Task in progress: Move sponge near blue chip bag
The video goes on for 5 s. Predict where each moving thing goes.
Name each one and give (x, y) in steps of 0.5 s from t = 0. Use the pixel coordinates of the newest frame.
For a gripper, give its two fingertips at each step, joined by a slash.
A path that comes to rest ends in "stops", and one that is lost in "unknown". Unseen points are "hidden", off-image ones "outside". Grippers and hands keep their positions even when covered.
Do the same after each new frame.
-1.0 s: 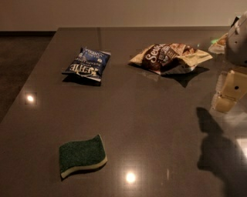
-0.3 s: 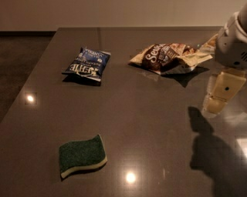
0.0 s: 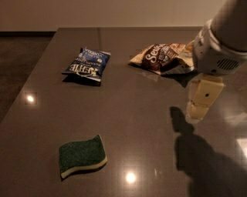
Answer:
green and yellow sponge: (83, 156) (83, 156) (83, 156) (83, 156) (83, 156) (83, 156) (83, 151) (85, 141) (90, 124) (88, 122) (89, 110)
robot gripper: (192, 122)/(180, 58) (171, 142)/(152, 74) (151, 168)/(123, 94) (129, 189)/(102, 112) (111, 195)/(91, 123) (99, 194)/(85, 129) (94, 175)/(85, 131) (92, 153)/(88, 128) (96, 136)/(92, 112) (94, 134)/(91, 110) (94, 121)/(91, 99)

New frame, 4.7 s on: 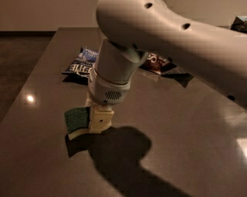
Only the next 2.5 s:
green and yellow sponge: (88, 121) (90, 104) (91, 91) (92, 83) (92, 81) (92, 79)
robot gripper: (94, 133)/(90, 110) (95, 115)/(92, 93) (95, 101)/(93, 82) (96, 93)/(94, 75) (95, 91)/(94, 72) (95, 89)/(94, 70)

